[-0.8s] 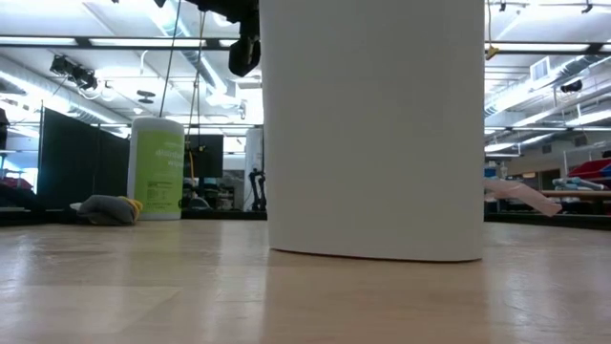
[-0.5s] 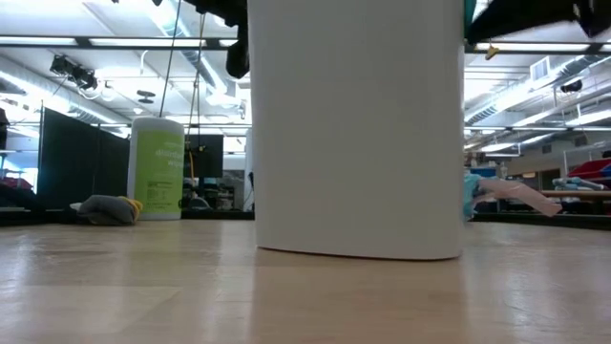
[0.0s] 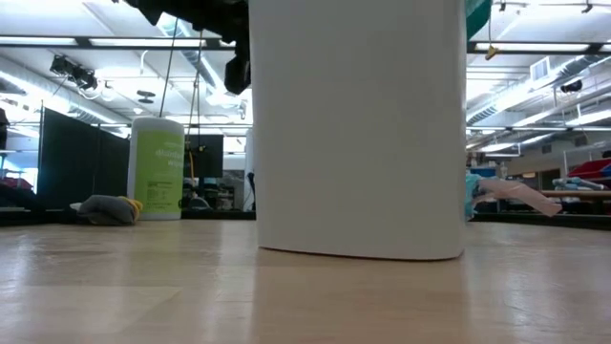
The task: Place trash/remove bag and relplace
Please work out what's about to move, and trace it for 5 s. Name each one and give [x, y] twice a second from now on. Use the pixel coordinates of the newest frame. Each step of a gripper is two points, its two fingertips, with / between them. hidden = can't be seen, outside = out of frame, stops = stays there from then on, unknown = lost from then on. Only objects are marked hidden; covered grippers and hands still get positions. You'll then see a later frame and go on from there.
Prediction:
white trash bin: [359, 125] [358, 125] [344, 125] [330, 124] [332, 125] [338, 127] [348, 130] stops
teal bin liner bag: [377, 11] [377, 15] [361, 22] [346, 29] [351, 27] [358, 26] [365, 24] stops
robot's left gripper: [307, 46]/[309, 42] [312, 35]/[313, 30] [302, 65]/[303, 61] [294, 88]/[295, 84] [300, 100]/[302, 96] [300, 83]/[301, 78] [298, 90]/[298, 77] [297, 90]/[296, 76] [288, 83]/[285, 69] outside outside

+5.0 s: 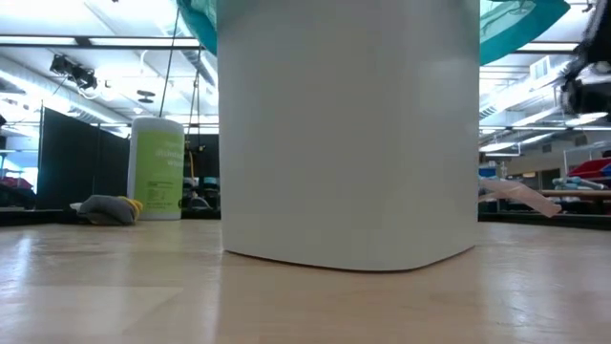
robot's left gripper: outside outside outside [136, 20]/[131, 14] [148, 38]/[143, 32] stops

